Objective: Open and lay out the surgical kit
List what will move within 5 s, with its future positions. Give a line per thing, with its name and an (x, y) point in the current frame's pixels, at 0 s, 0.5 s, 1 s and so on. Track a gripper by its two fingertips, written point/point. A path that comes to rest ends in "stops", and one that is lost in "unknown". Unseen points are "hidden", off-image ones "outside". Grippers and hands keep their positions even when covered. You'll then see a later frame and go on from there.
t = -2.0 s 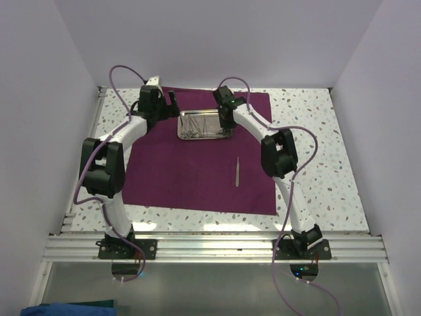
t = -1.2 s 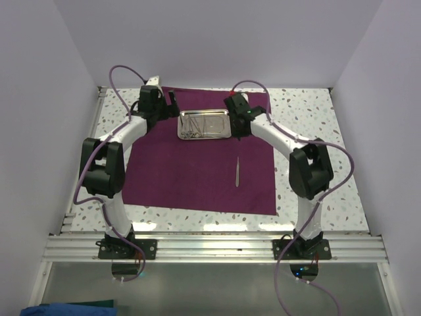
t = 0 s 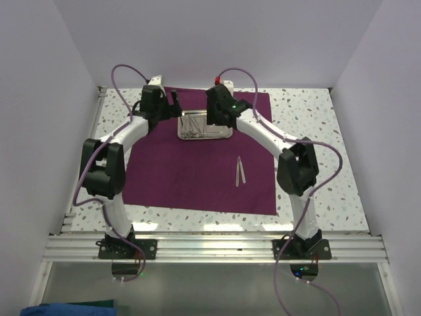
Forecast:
robot's right gripper: (213, 120)/(227, 120) (217, 130)/(229, 130) (216, 132)/(227, 133) (219, 129)/(231, 130) (215, 131)/(227, 131) (215, 134)/(227, 134) (213, 132)/(225, 132) (214, 122)/(226, 123) (214, 118)/(224, 119) (216, 120)/(226, 121) (216, 122)/(227, 122)

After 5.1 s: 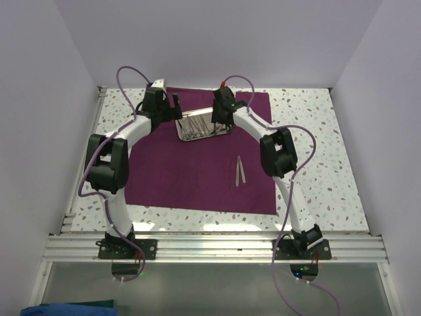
steel instrument tray: (204, 124) (203, 124) (202, 123) (200, 124) (200, 124) (200, 124) (200, 124) (198, 123) (194, 121) stops
steel scalpel handle: (210, 133) (209, 133) (208, 133) (206, 134) (206, 134) (206, 134) (206, 134) (203, 133) (199, 132) stops
thin steel tweezers: (205, 124) (204, 124) (202, 125) (201, 125) (201, 125) (201, 125) (201, 125) (199, 124) (196, 122) (197, 122) (199, 122)
flat steel tweezers: (195, 125) (195, 125) (193, 126) (191, 126) (191, 126) (191, 126) (191, 126) (189, 126) (185, 125) stops
flat steel tweezers: (191, 126) (191, 126) (190, 126) (187, 127) (187, 127) (187, 127) (187, 127) (186, 127) (182, 126) stops
robot's right gripper: (216, 122)/(227, 123) (217, 122)/(223, 122) (218, 121)/(219, 121) (218, 120)/(218, 120) (213, 116)/(214, 116) (206, 119)/(221, 120) (202, 128)/(216, 129) (197, 127)/(211, 129) (201, 127)/(202, 127) (199, 126)/(199, 126) (208, 125)/(208, 125)

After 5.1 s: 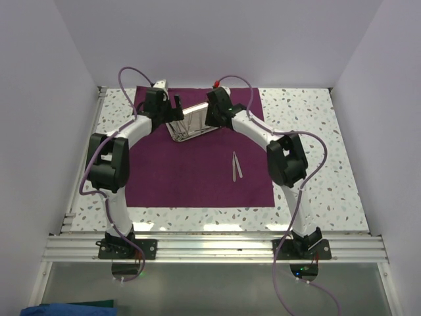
robot's left gripper: (164, 117)/(183, 114) (164, 117)/(183, 114) (164, 117)/(183, 114) (164, 117)/(183, 115) (164, 118)/(183, 115) (164, 118)/(183, 116) (166, 113)/(185, 111) (198, 109)/(217, 113) (198, 122)/(214, 129) (207, 126)/(207, 126) (201, 120)/(201, 120)
robot's right gripper: (208, 123)/(209, 123) (194, 121)/(208, 122) (196, 124)/(200, 125) (196, 126)/(200, 126) (192, 126)/(193, 126) (195, 128)/(195, 128) (207, 115)/(207, 115) (220, 143)/(237, 142) (229, 153)/(246, 154) (231, 155)/(249, 157) (240, 157)/(258, 158)

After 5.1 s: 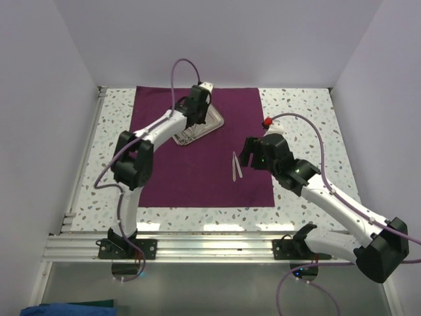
steel scalpel handle: (199, 132) (199, 132) (199, 132) hidden (199, 132) (199, 132) (199, 131) (198, 131) (194, 124) (193, 120) (208, 132)
thin steel tweezers: (196, 125) (194, 136) (205, 167) stops
robot's left gripper: (200, 118)/(200, 118) (193, 137)/(193, 137) (206, 161)/(208, 161) (206, 132)/(222, 135) (195, 109)/(206, 114) (200, 121)/(209, 126) (201, 122)/(205, 124) (202, 118)/(202, 118) (198, 116)/(198, 116) (194, 91)/(194, 91) (215, 126)/(215, 126)
robot's right gripper: (240, 156)/(258, 156) (240, 156)/(258, 156) (246, 155)/(266, 156) (248, 155)/(270, 155) (250, 155)/(272, 155) (250, 157)/(271, 157) (250, 157)/(271, 157) (250, 157)/(271, 157) (249, 157)/(271, 157) (249, 157)/(271, 157) (256, 154)/(278, 155)

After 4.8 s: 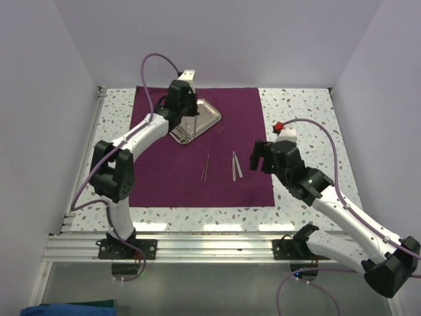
steel scalpel handle: (195, 123) (222, 142) (237, 157) (236, 163) stops
robot's left gripper: (198, 107)/(198, 107) (237, 138)/(237, 138) (238, 147)/(238, 147) (218, 140)/(231, 139) (178, 117)/(190, 113) (175, 125)/(186, 120) (175, 128)/(180, 126) (178, 124)/(178, 124) (178, 112)/(178, 112) (179, 113)/(191, 112) (174, 120)/(185, 119)
robot's right gripper: (251, 157)/(273, 157) (259, 153)/(282, 155) (260, 154)/(283, 156) (261, 154)/(284, 156) (261, 154)/(284, 157) (259, 155)/(282, 158) stops

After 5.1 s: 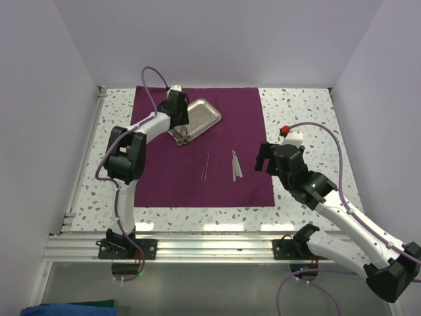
flat steel tweezers: (184, 125) (184, 125) (182, 124) (178, 118) hidden (208, 163) stops
flat steel tweezers: (185, 126) (185, 126) (196, 125) (196, 125) hidden (196, 125) (196, 125) (196, 125) (194, 126) (183, 124) (198, 151)
robot's left gripper: (174, 121)/(184, 120) (182, 122)/(182, 122) (182, 122)/(182, 122) (180, 109)/(180, 109) (203, 148)/(203, 148) (200, 146)/(213, 147) (188, 114)/(199, 115) (195, 117)/(204, 119) (197, 117)/(197, 117) (185, 115)/(185, 115) (201, 146)/(201, 146)

